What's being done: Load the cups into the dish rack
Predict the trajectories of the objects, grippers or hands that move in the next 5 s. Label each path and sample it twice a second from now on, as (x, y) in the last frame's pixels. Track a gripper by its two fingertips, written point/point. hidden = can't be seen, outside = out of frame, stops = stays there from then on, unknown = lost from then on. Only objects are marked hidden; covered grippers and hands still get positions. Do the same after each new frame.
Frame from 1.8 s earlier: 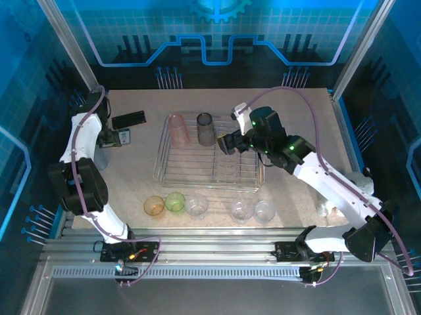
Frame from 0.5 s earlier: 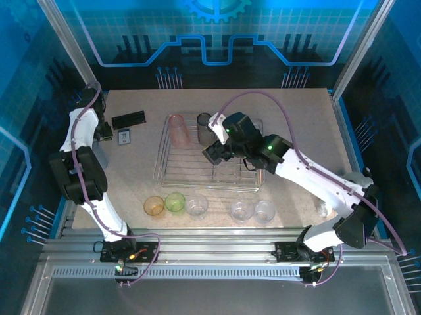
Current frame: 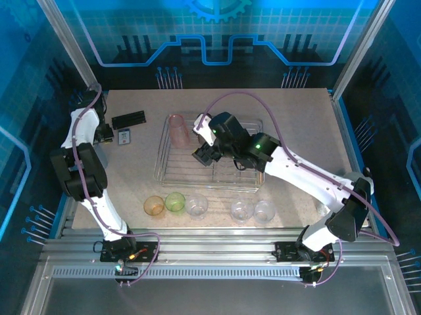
tall blue translucent cup: (93, 153) (93, 152) (99, 147) (114, 122) (142, 118) (165, 113) (179, 111) (186, 111) stops
robot's left gripper: (93, 145)/(104, 143) (99, 143)/(101, 143) (103, 138)/(105, 137) (105, 112)/(106, 111) (130, 116)/(130, 116) (148, 111)/(148, 110) (164, 107)/(164, 107) (172, 108)/(172, 107) stops
robot's right gripper: (198, 150)/(214, 130) (198, 149)/(214, 129) (201, 139)/(220, 121) (228, 121)/(253, 110) (244, 125)/(266, 123) (230, 114)/(245, 116) (218, 103)/(226, 106) (201, 101)/(207, 105) (194, 102)/(199, 106) (192, 101)/(197, 104) (190, 100)/(195, 103)

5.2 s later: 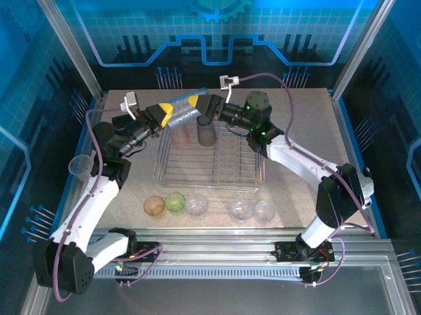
tall blue translucent cup: (185, 108) (189, 112) (191, 125) (194, 136) (200, 142) (203, 145) stops
robot's left gripper: (172, 106)/(171, 106) (170, 119)/(171, 108) (145, 128)/(160, 120) (139, 140)/(158, 133) (139, 142)/(158, 135) (138, 146)/(158, 137) (141, 148)/(161, 138) (145, 149)/(164, 139) (146, 150)/(165, 140) (145, 153)/(164, 142) (134, 151)/(156, 141)
robot's right gripper: (190, 100)/(195, 102) (193, 105)/(202, 105) (193, 114)/(208, 106) (186, 138)/(199, 126) (190, 140)/(203, 128) (192, 145)/(204, 133) (195, 144)/(207, 134) (195, 145)/(207, 134) (195, 147)/(210, 133) (196, 147)/(213, 131) (198, 138)/(217, 123)

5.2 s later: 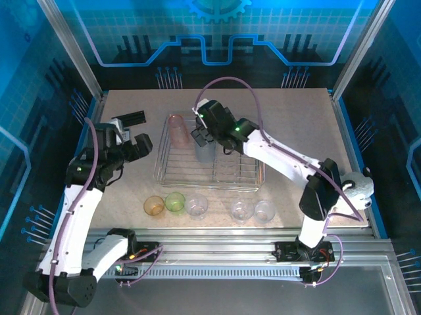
tall clear cup: (86, 171) (86, 171) (86, 171) (86, 171) (87, 171) (94, 172) (111, 160) (139, 133) (168, 114) (178, 101) (183, 99)
robot's left gripper: (122, 150)/(146, 141) (102, 161)/(129, 154) (96, 156)/(120, 153) (89, 158)/(111, 154) (89, 167)/(106, 162) (98, 169)/(106, 166) (117, 163)/(118, 162) (133, 130)/(133, 130) (158, 114)/(158, 113) (165, 97)/(164, 97) (171, 98)/(170, 98)
robot's right gripper: (200, 132)/(221, 117) (240, 125)/(266, 117) (257, 126)/(281, 124) (254, 130)/(278, 128) (250, 133)/(274, 130) (252, 139)/(275, 137) (254, 140)/(278, 137) (253, 131)/(278, 126) (236, 106)/(259, 102) (208, 91)/(223, 92) (193, 84)/(205, 84)

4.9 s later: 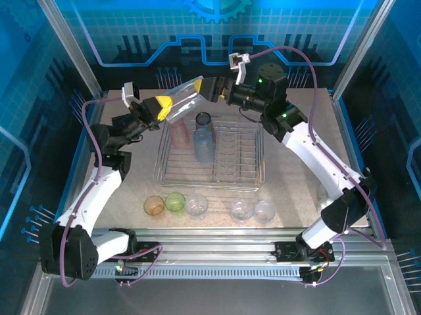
tall clear cup: (183, 100) (182, 98) (183, 95) (183, 106) (185, 112) (176, 134) (172, 144) (174, 145) stops
robot's left gripper: (170, 98)/(170, 98) (170, 97)/(169, 97) (170, 95)/(170, 95) (179, 112)/(172, 101) (148, 140)/(157, 127) (121, 165)/(137, 150) (111, 171)/(129, 156) (112, 175)/(131, 162) stops
robot's right gripper: (196, 84)/(209, 85) (192, 83)/(199, 84) (192, 81)/(199, 82) (191, 92)/(201, 91) (187, 97)/(200, 91) (162, 130)/(172, 116) (157, 139)/(164, 124) (160, 145)/(166, 131) (165, 147)/(172, 134) (163, 146)/(171, 133) (165, 144)/(174, 130)

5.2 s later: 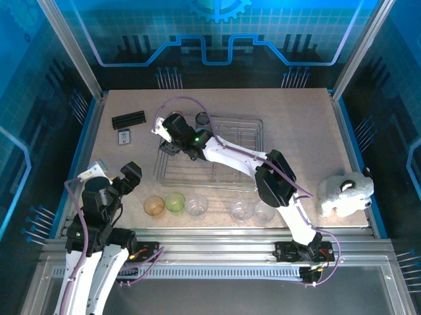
short clear faceted cup: (241, 209) (241, 209) (241, 209) (241, 209) (241, 209) (241, 209) hidden (241, 209) (243, 209) (242, 207) (236, 199)
robot's left gripper: (114, 178)/(133, 164) (114, 180)/(133, 166) (115, 180)/(135, 166) (114, 177)/(134, 164) (121, 173)/(141, 163) (140, 163)/(158, 157) (142, 159)/(159, 155) (137, 162)/(155, 157) (134, 163)/(153, 157) stops
robot's right gripper: (166, 143)/(176, 128) (166, 144)/(177, 126) (165, 135)/(180, 115) (172, 125)/(190, 106) (222, 142)/(242, 130) (246, 183)/(262, 178) (236, 213)/(250, 207) (228, 214)/(240, 209) (230, 212)/(237, 208) (234, 211)/(236, 210) (227, 204)/(227, 204)

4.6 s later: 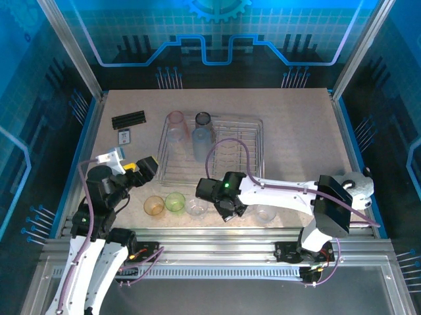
short clear faceted cup: (241, 207) (235, 197) (241, 160) (220, 142) (204, 139) (193, 145) (190, 148) (182, 150) (174, 156) (173, 163) (174, 165)
robot's left gripper: (135, 164)/(153, 158) (133, 163)/(152, 156) (151, 149)/(164, 149) (167, 144)/(176, 146) (181, 148)/(187, 151) (183, 147)/(189, 149) (182, 148)/(187, 149) (170, 151)/(180, 150) (159, 160)/(173, 158) (161, 165)/(177, 163) (162, 166)/(178, 165)
robot's right gripper: (234, 209)/(234, 209) (224, 201)/(224, 201) (243, 162)/(243, 162) (228, 138)/(228, 138) (209, 140)/(209, 140) (200, 143)/(200, 143) (197, 142)/(198, 143) (213, 141)/(230, 137) (270, 137)/(287, 141) (266, 142)/(282, 147) (265, 143)/(282, 148)

